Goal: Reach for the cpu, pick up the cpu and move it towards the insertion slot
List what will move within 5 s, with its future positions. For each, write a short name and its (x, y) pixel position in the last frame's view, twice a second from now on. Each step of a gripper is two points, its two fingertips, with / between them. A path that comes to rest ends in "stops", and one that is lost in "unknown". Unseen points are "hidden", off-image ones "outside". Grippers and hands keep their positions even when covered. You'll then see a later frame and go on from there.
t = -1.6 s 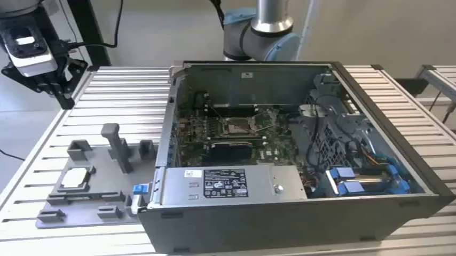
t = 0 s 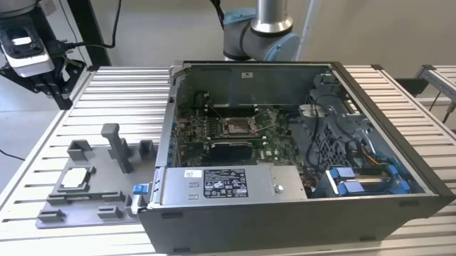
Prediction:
black two-finger gripper: (63, 108)/(68, 107) (57, 114)/(62, 113) (51, 120)/(56, 119) (50, 122)/(55, 122) (50, 124)/(55, 123) (49, 124)/(54, 123) (49, 124)/(54, 123) (44, 123)/(58, 122) (30, 122)/(68, 120) stops

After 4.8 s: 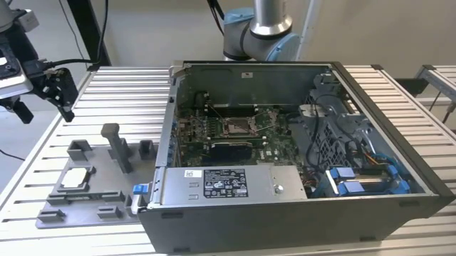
black two-finger gripper: (29, 122)/(69, 120) (29, 126)/(69, 125) (29, 131)/(70, 129) (30, 135)/(70, 134) (31, 140)/(71, 138) (33, 143)/(73, 142) (35, 147)/(75, 146) (38, 150)/(76, 149) (40, 153)/(78, 151) (42, 156)/(80, 154) (44, 159)/(81, 157)

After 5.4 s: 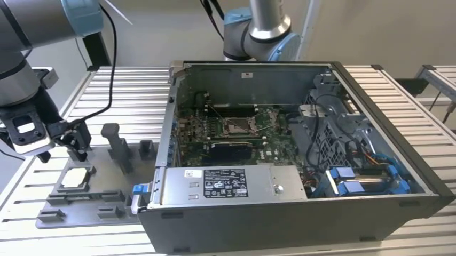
black two-finger gripper: (46, 161)/(83, 159) (48, 164)/(84, 162) (49, 167)/(86, 165) (51, 169)/(87, 168) (52, 172)/(88, 171) (53, 174)/(89, 173) (54, 175)/(89, 174) (55, 177)/(90, 175) (56, 178)/(89, 176) stops

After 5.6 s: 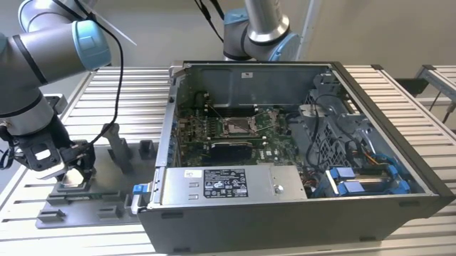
silver square CPU: (75, 177) (74, 176) (73, 175) (72, 174) (71, 173) (67, 168) (61, 161) (56, 154) (50, 148) (44, 141) (38, 133)
black two-finger gripper: (61, 179)/(87, 178) (60, 178)/(86, 177) (60, 177)/(86, 175) (59, 176)/(85, 174) (59, 174)/(84, 173) (55, 171)/(81, 169) (49, 163)/(75, 162) (45, 157)/(71, 156) (40, 150)/(67, 149) (33, 142)/(61, 141) (26, 135)/(56, 133)

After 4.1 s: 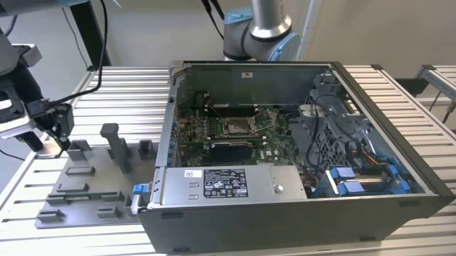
silver square CPU: (49, 146) (43, 139) (37, 132) (31, 125) (28, 120) (25, 116) (22, 112) (21, 110) (28, 110) (38, 109) (48, 109)
black two-finger gripper: (38, 149)/(66, 147) (32, 141)/(60, 139) (25, 133)/(54, 132) (18, 125)/(49, 124) (15, 120)/(46, 119) (12, 116)/(43, 115) (9, 112)/(41, 111) (8, 110)/(39, 108) (16, 110)/(47, 108) (25, 109)/(56, 108) (34, 109)/(66, 107)

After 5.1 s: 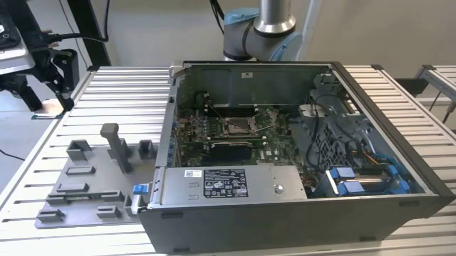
silver square CPU: (50, 109) (58, 109) (67, 108) (75, 108) (86, 108) (100, 108) (113, 107) (123, 107) (132, 107) (141, 107) (154, 107)
black two-finger gripper: (36, 109)/(68, 107) (45, 109)/(75, 107) (53, 108)/(83, 107) (61, 108)/(91, 107) (73, 108)/(102, 107) (87, 108)/(115, 107) (100, 107)/(128, 107) (110, 108)/(138, 107) (119, 108)/(147, 108) (128, 108)/(156, 108) (140, 108)/(169, 108)

